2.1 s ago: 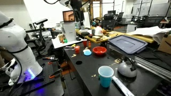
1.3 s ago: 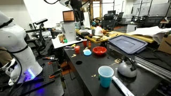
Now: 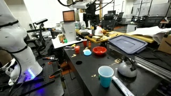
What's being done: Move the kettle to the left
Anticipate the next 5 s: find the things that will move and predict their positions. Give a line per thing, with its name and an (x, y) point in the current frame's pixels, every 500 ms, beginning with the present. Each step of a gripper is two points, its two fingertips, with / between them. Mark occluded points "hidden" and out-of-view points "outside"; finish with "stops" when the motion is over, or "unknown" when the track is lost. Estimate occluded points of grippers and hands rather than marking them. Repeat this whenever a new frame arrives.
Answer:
gripper: (95, 29)/(88, 27) (103, 34)/(94, 32) (111, 37)/(101, 35) (119, 41)/(108, 38) (125, 44)/(113, 41) (127, 46)/(114, 43) (131, 50)/(118, 48) (133, 57)/(119, 54) (134, 58)/(121, 56) (133, 57)/(120, 55) (132, 59)/(119, 57)

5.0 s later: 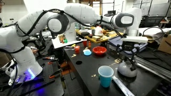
gray kettle with black handle: (127, 67) (125, 67) (123, 67) (121, 66) (122, 60) (123, 51) (123, 45) (121, 38) (117, 31) (109, 27) (100, 24)
gripper: (132, 59)/(119, 57) (130, 61)/(118, 59) (126, 61)/(120, 60) (125, 60)/(122, 59) (125, 53)/(123, 52) (126, 44)/(124, 43) (127, 36)/(124, 36) (125, 28)/(122, 28) (120, 21)/(117, 21) (112, 17)/(110, 17) (104, 15)/(102, 15)

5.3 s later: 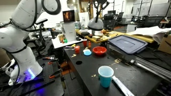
gray kettle with black handle: (96, 22) (92, 22) (90, 21) (91, 21) (87, 22) (83, 23) (80, 23) (77, 26) (76, 30) (77, 34) (77, 37)
gripper: (99, 15)/(97, 14) (93, 14)/(91, 13) (94, 14)/(92, 14) (93, 15)/(91, 15) (89, 16)/(87, 16) (84, 18)/(83, 18) (80, 18)/(79, 18) (78, 21)/(77, 21) (77, 26)/(76, 25) (78, 30)/(77, 30) (77, 33)/(76, 33)

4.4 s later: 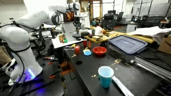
gray kettle with black handle: (77, 34) (77, 36) (77, 39) (78, 41) (78, 41) (79, 41) stops
gripper: (78, 29)/(76, 29) (77, 33)/(76, 32) (78, 35)/(77, 35) (78, 37)/(77, 37) (79, 37)/(78, 37) (80, 37)/(79, 37) (82, 37)/(80, 38) (83, 36)/(78, 37) (83, 33)/(77, 33) (86, 26)/(81, 27) (95, 21)/(88, 22)

